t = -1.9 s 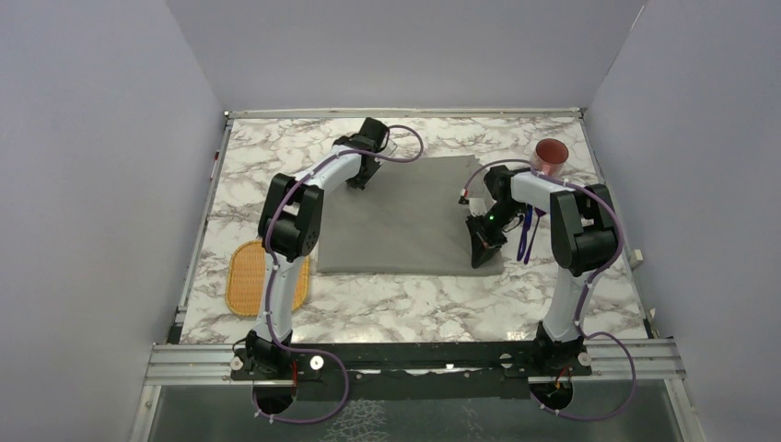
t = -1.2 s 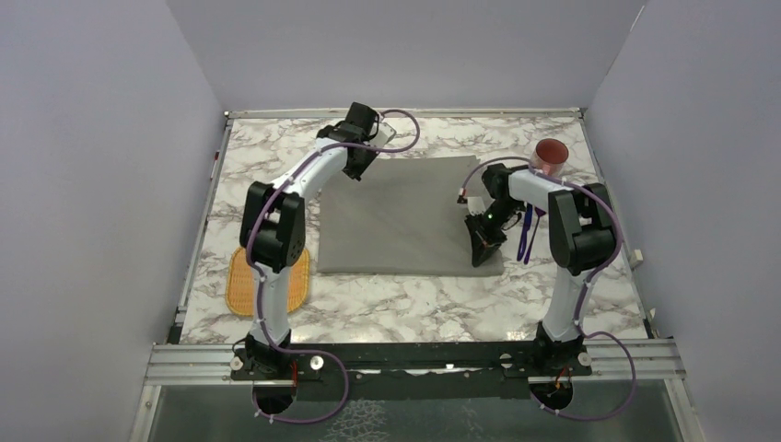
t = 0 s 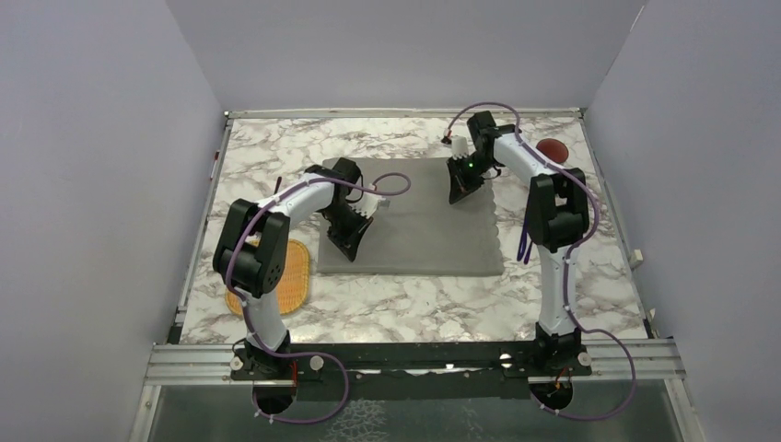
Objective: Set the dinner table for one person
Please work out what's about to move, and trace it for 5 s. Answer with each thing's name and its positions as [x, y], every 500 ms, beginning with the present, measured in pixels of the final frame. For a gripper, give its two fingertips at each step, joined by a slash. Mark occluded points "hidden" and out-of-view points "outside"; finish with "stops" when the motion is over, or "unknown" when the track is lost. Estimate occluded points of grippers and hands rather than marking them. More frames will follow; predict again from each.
robot's left gripper: [355, 259]/[355, 259] [350, 254]/[350, 254] [348, 256]/[348, 256] [345, 259]/[345, 259] [335, 266]/[335, 266] [329, 270]/[329, 270] [326, 272]/[326, 272] [322, 276]/[322, 276] [315, 284]/[315, 284] [321, 276]/[321, 276] [323, 276]/[323, 276]
robot's right gripper: [451, 202]/[451, 202] [453, 202]/[453, 202] [455, 198]/[455, 198] [461, 194]/[461, 194] [462, 193]/[462, 193] [463, 192]/[463, 192] [466, 190]/[466, 190] [467, 189]/[467, 189] [458, 182]/[458, 182] [442, 188]/[442, 188] [442, 196]/[442, 196]

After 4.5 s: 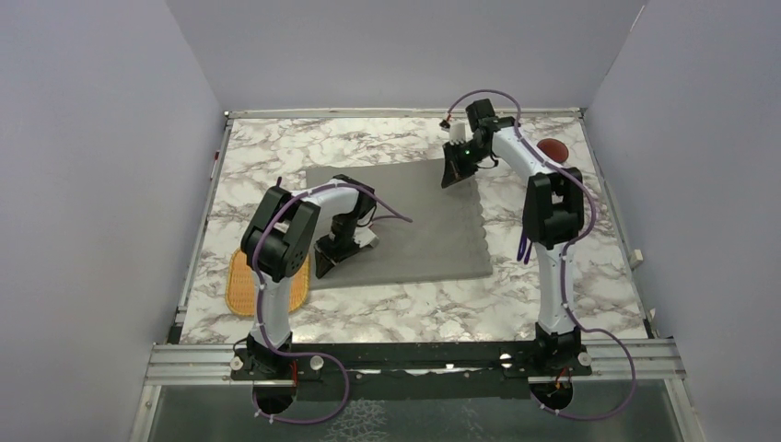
grey cloth placemat: [398, 222] [399, 221] [403, 215] [406, 210] stops
robot's left gripper: [321, 277]/[321, 277] [323, 276]/[323, 276] [330, 267]/[330, 267] [331, 263]/[331, 263] [335, 255]/[335, 255] [357, 213]/[357, 213] [361, 195]/[361, 195] [357, 176]/[357, 176] [350, 155]/[350, 155] [342, 158]/[342, 158] [331, 157]/[331, 157]
robot's right gripper: [443, 186]/[443, 186] [442, 196]/[442, 196] [449, 186]/[449, 186] [453, 183]/[453, 183] [455, 182]/[455, 182] [456, 181]/[456, 181] [469, 188]/[469, 188] [476, 203]/[476, 203] [471, 217]/[471, 217] [471, 226]/[471, 226] [471, 227]/[471, 227]

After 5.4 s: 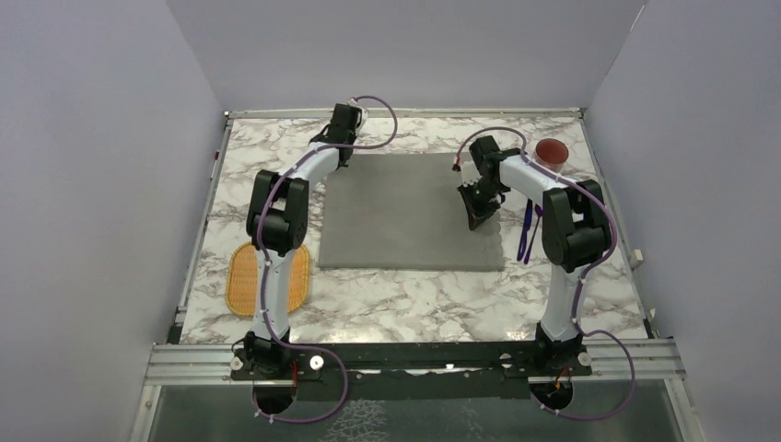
robot's left gripper: [327, 150]/[327, 150] [335, 125]/[335, 125] [339, 182]/[339, 182] [353, 197]/[353, 197] [351, 201]/[351, 201] [348, 201]/[348, 201] [340, 178]/[340, 178] [302, 176]/[322, 187] [252, 204]/[274, 209] [222, 225]/[244, 227] [206, 246]/[229, 245]
robot's right gripper: [471, 228]/[471, 228] [475, 223]/[475, 223] [482, 211]/[484, 210] [477, 217]/[477, 217] [472, 216]/[472, 216] [471, 216]/[471, 216] [472, 197]/[475, 196] [443, 206]/[456, 197] [399, 237]/[409, 227] [376, 239]/[384, 229] [354, 249]/[361, 238]

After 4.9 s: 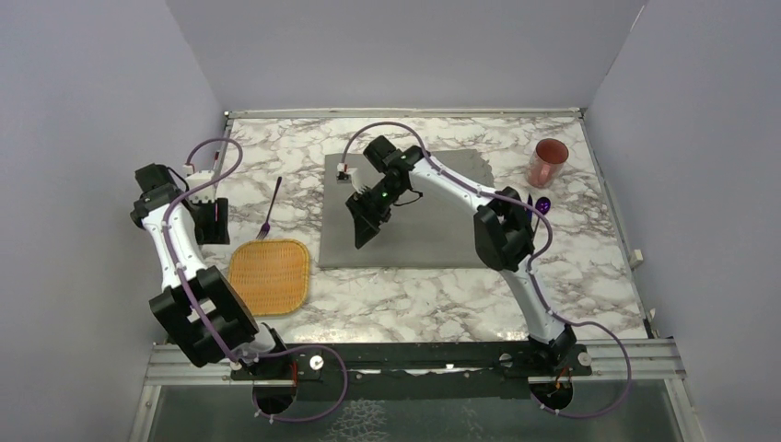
orange woven plate: [269, 276] [269, 276] [269, 276] [269, 276] [269, 276] [270, 276] [276, 277] [271, 268] [273, 255] [282, 248] [272, 253]
robot's left gripper: [207, 240]/[229, 240] [219, 258]/[239, 258] [218, 277]/[232, 276] [228, 281]/[239, 281] [227, 281]/[237, 281] [234, 282]/[242, 282] [240, 279]/[243, 278] [238, 267]/[241, 267] [235, 219]/[237, 219] [253, 240]/[255, 240] [231, 244]/[233, 244]
robot's right gripper: [356, 247]/[363, 237] [365, 258]/[373, 246] [366, 245]/[374, 230] [370, 240]/[378, 225] [371, 239]/[379, 223] [371, 239]/[380, 222] [373, 238]/[382, 222] [375, 238]/[383, 222] [380, 231]/[390, 214] [385, 235]/[395, 218] [382, 239]/[391, 223]

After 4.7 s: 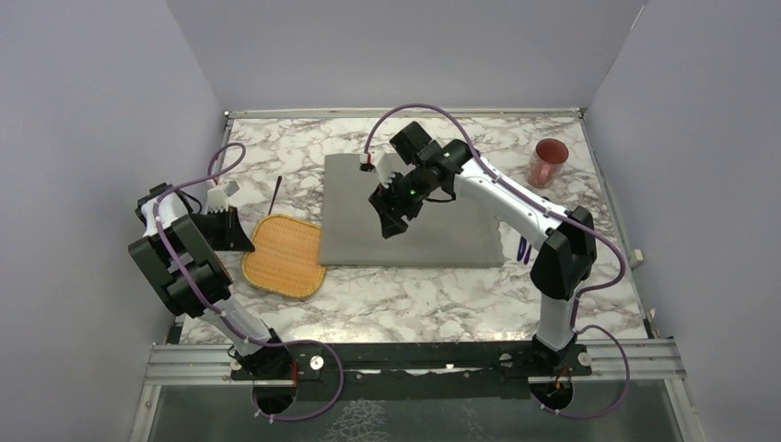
orange woven plate: [284, 256] [264, 250] [270, 256] [271, 258] [271, 258] [270, 258] [271, 258] [275, 259] stops
robot's left gripper: [251, 247]/[254, 247] [227, 242]/[229, 242] [233, 251]/[235, 251] [234, 254]/[236, 254] [235, 256]/[237, 255] [234, 254]/[236, 254] [238, 254]/[240, 254] stops
robot's right gripper: [383, 236]/[393, 219] [379, 243]/[388, 227] [350, 233]/[358, 218] [338, 255]/[344, 241] [324, 248]/[330, 234] [313, 255]/[318, 241] [311, 255]/[317, 242] [312, 253]/[317, 242] [314, 248]/[317, 244] [314, 248]/[316, 244] [313, 241]/[315, 237]

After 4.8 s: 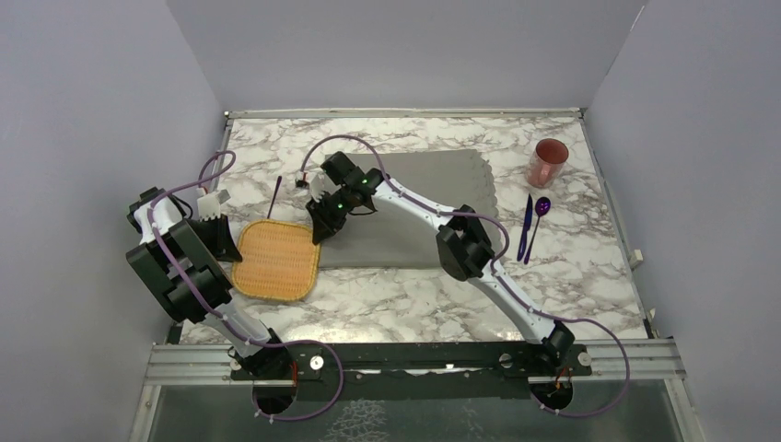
orange woven plate: [276, 260] [280, 249] [291, 245] [307, 244] [331, 244] [339, 245] stops
robot's left gripper: [239, 257]/[242, 257] [242, 247]/[244, 247] [256, 240]/[258, 240] [273, 230]/[275, 231] [293, 223]/[296, 224] [311, 227]/[313, 228] stops
robot's right gripper: [313, 244]/[315, 240] [314, 232]/[316, 228] [327, 232]/[329, 229] [344, 231]/[347, 228] [356, 230]/[358, 228] [357, 235]/[358, 235] [371, 218]/[380, 208] [381, 232]/[390, 221] [381, 248]/[389, 240] [377, 247]/[385, 241] [376, 248]/[383, 242]

